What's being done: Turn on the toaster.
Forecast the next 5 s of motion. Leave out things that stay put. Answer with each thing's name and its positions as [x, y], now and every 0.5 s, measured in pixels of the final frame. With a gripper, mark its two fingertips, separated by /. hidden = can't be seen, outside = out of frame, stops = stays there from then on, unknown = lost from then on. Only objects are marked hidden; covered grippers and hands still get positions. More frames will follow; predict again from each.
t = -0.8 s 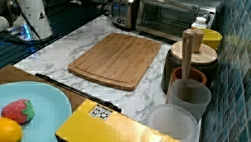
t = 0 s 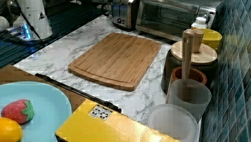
robot gripper: outside outside outside outside outside outside [117, 2]/[119, 2] [117, 3]/[119, 3] [117, 4]/[120, 5] [117, 6]/[120, 7] [117, 8]/[120, 8]

